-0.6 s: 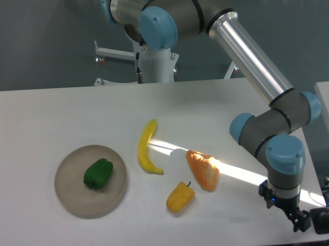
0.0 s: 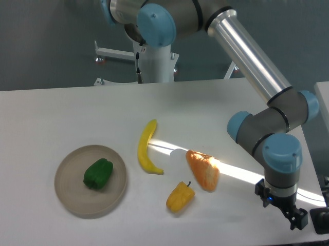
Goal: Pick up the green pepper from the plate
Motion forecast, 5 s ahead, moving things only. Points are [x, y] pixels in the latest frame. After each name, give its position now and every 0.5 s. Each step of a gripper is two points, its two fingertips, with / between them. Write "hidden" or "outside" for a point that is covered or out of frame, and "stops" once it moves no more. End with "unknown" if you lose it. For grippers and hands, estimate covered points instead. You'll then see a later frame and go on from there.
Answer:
green pepper: [98, 174] [98, 174] [98, 174] [98, 174] [98, 174] [98, 174] [98, 174] [98, 174] [96, 175] [117, 177] [169, 174]
gripper: [298, 230]/[271, 208] [269, 208]/[243, 187] [209, 181]/[182, 166] [160, 172]/[133, 158] [128, 173]/[101, 162] [117, 169]/[92, 158] [113, 172]/[88, 160] [112, 174]/[88, 163] [104, 173]/[94, 169] [118, 178]/[109, 173] [179, 170]/[170, 165]

